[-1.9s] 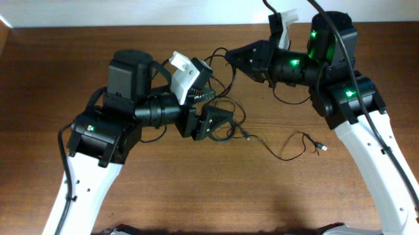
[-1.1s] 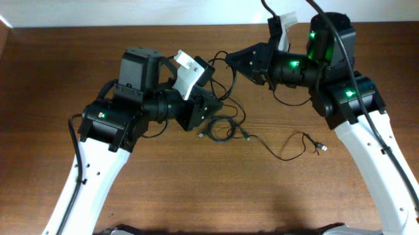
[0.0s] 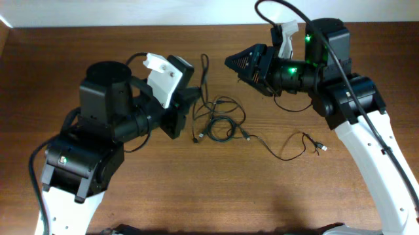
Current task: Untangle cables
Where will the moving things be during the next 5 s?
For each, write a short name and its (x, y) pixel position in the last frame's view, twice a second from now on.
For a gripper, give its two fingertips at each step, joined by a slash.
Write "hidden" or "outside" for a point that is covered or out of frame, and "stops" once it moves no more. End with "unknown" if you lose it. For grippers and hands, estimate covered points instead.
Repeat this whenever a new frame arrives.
long black cable: (206, 101) (187, 88) (185, 88) (189, 90) (188, 92) (179, 93) (180, 95) (183, 97) (187, 99) stops
robot's left gripper: (197, 91)/(197, 91) (183, 79)/(183, 79) (186, 78)/(186, 78) (195, 84)/(195, 84) (188, 87)/(188, 87) (141, 94)/(141, 94) (101, 94)/(101, 94) (101, 100)/(132, 87) (130, 107)/(152, 84) (170, 103)/(178, 71) (187, 97)/(191, 72)
robot's right gripper: (227, 62)/(239, 73) (198, 90)/(214, 83) (194, 97)/(205, 86) (198, 91)/(206, 84) (203, 86)/(203, 86) (224, 69)/(224, 69) (231, 71)/(231, 71) (219, 66)/(219, 66) (210, 51)/(210, 51) stops

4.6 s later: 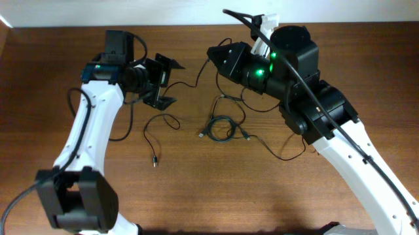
long black cable: (187, 99) (186, 99) (185, 99) (185, 99) (180, 98) (149, 39) (142, 47) (134, 56) (166, 51) (171, 53) (124, 65)
robot's left gripper: (176, 99)/(183, 69) (188, 94)/(191, 75) (186, 90)/(188, 79) (184, 85)/(184, 85) (165, 51)/(165, 51) outside outside outside outside (138, 3)/(138, 3) (67, 41)/(69, 41)
robot's right gripper: (210, 51)/(210, 52) (210, 53)/(211, 53) (210, 53)/(211, 53) (210, 53)/(211, 53) (220, 58)/(239, 67) (216, 78)/(243, 82) (219, 91)/(248, 96) (220, 93)/(248, 98) (221, 94)/(250, 100) (223, 99)/(252, 105) (224, 103)/(253, 108)

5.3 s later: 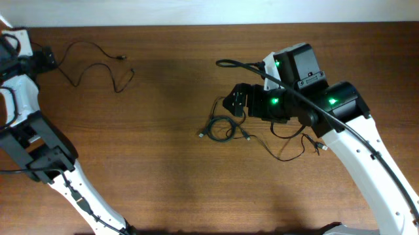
long black cable: (97, 67) (97, 67) (97, 67) (99, 67) (100, 67) (100, 67) (101, 68) (101, 68) (101, 68) (95, 55) (91, 50)
robot's left gripper: (21, 60)/(52, 54) (41, 66)/(68, 56) (64, 90)/(80, 64) (79, 93)/(86, 68) (84, 92)/(88, 71) (80, 71)/(80, 70) (80, 89)/(86, 66) (82, 96)/(93, 68) (92, 82)/(95, 58) (85, 50)/(85, 50) (77, 39)/(81, 17)

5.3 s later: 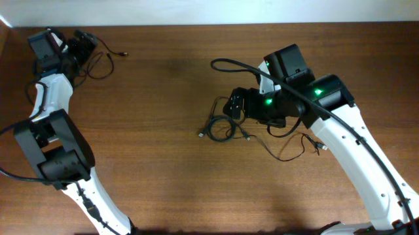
long black cable: (92, 57) (88, 55) (88, 55) (87, 54) (86, 54) (86, 54) (86, 54) (85, 52) (83, 49) stops
robot's left gripper: (81, 59)/(95, 38) (90, 83)/(107, 63) (96, 79)/(99, 75) (91, 61)/(92, 60) (71, 66)/(71, 66) (90, 83)/(90, 83) (89, 79)/(89, 79) (89, 71)/(89, 71) (101, 52)/(101, 51) (66, 67)/(77, 58) (64, 46)/(82, 30)
robot's right gripper: (225, 110)/(255, 117) (218, 115)/(248, 120) (217, 115)/(248, 119) (218, 114)/(248, 119) (218, 114)/(248, 119) (217, 114)/(248, 118) (217, 113)/(248, 118) (217, 113)/(247, 117) (218, 116)/(249, 121) (219, 117)/(249, 122) (232, 116)/(263, 124)

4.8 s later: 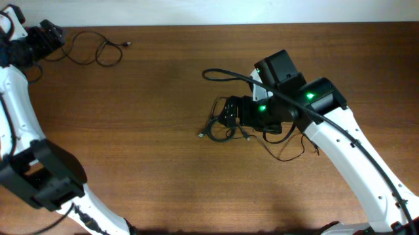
thin black cable with silver USB plug: (267, 134) (267, 134) (267, 134) (267, 134) (267, 134) (267, 134) (265, 131) (262, 98) (265, 99) (275, 102) (284, 105)
robot's left gripper: (40, 50)/(64, 32) (125, 70)/(139, 55) (213, 95)/(238, 109) (266, 133)/(281, 158) (285, 146)/(296, 170) (282, 150)/(291, 171) (286, 151)/(286, 151) (289, 96)/(289, 96) (290, 94)/(290, 94) (294, 93)/(294, 93) (305, 100)/(305, 100)
robot's right gripper: (220, 119)/(251, 124) (268, 114)/(299, 127) (306, 112)/(336, 133) (368, 126)/(388, 162) (367, 129)/(387, 164) (367, 129)/(387, 165) (366, 129)/(387, 165) (349, 124)/(375, 148) (310, 105)/(338, 110) (309, 85)/(335, 90) (314, 75)/(342, 83)

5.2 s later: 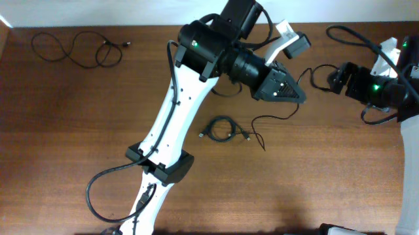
thin black cable with silver USB plug: (288, 106) (259, 103) (251, 104) (267, 111) (282, 116) (280, 114) (275, 114) (273, 111) (271, 109) stops
robot's left gripper: (304, 98)/(304, 98) (273, 76)/(273, 76) (256, 68)/(256, 68) (290, 90)/(290, 90) (302, 99)/(302, 99) (296, 95)/(296, 95) (295, 95)/(295, 95) (302, 99)/(302, 99) (279, 83)/(279, 83) (273, 79)/(273, 79) (267, 76)/(267, 76)
robot's right gripper: (329, 78)/(361, 91) (338, 80)/(365, 103) (340, 89)/(367, 114) (314, 82)/(340, 99) (310, 86)/(335, 103) (305, 89)/(329, 105) (303, 93)/(326, 104) (318, 101)/(318, 101) (325, 108)/(325, 108) (297, 110)/(298, 110) (308, 115)/(308, 115)

